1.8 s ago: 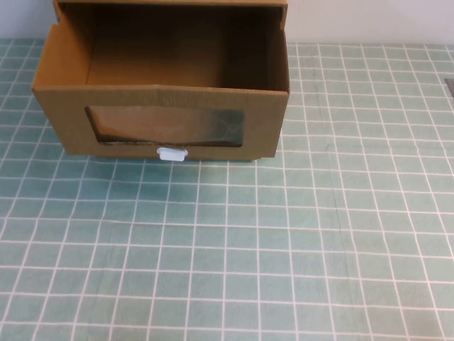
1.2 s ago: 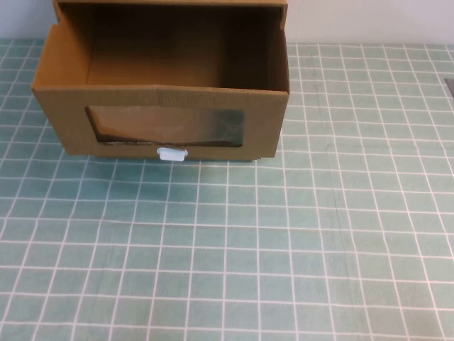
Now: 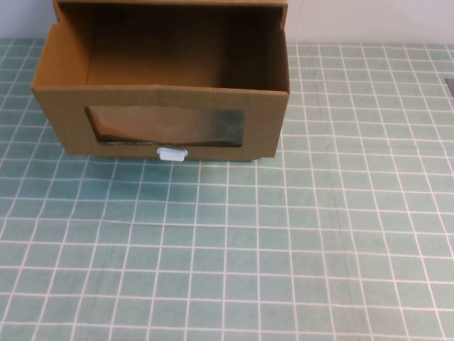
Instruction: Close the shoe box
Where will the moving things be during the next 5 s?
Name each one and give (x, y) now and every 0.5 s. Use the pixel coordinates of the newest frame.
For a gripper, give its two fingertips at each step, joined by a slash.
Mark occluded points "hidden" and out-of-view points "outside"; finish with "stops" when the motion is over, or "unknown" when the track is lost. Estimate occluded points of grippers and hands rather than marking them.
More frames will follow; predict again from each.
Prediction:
robot's left gripper: outside outside outside outside outside (186, 0)/(186, 0) (188, 1)/(188, 1) (188, 1)/(188, 1) (189, 1)/(189, 1) (192, 6)/(192, 6) outside
robot's right gripper: outside outside outside (428, 10)/(428, 10) (314, 91)/(314, 91) (215, 150)/(215, 150) (160, 174)/(160, 174) (158, 173)/(158, 173) (171, 149)/(171, 149) (184, 132)/(184, 132) (181, 107)/(181, 107)

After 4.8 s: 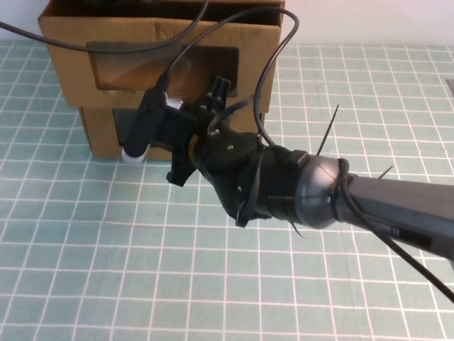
brown cardboard shoe box: (167, 77) (167, 78) (168, 80) (159, 81) (152, 81) stops
robot's left gripper: (197, 5)/(197, 5) outside outside outside outside outside outside outside outside outside outside
robot's right gripper: (180, 115)/(180, 115) (179, 104)/(179, 104) (183, 96)/(183, 96) (182, 93)/(182, 93) (178, 130)/(178, 130) (230, 48)/(230, 48) (388, 19)/(388, 19) outside outside outside outside

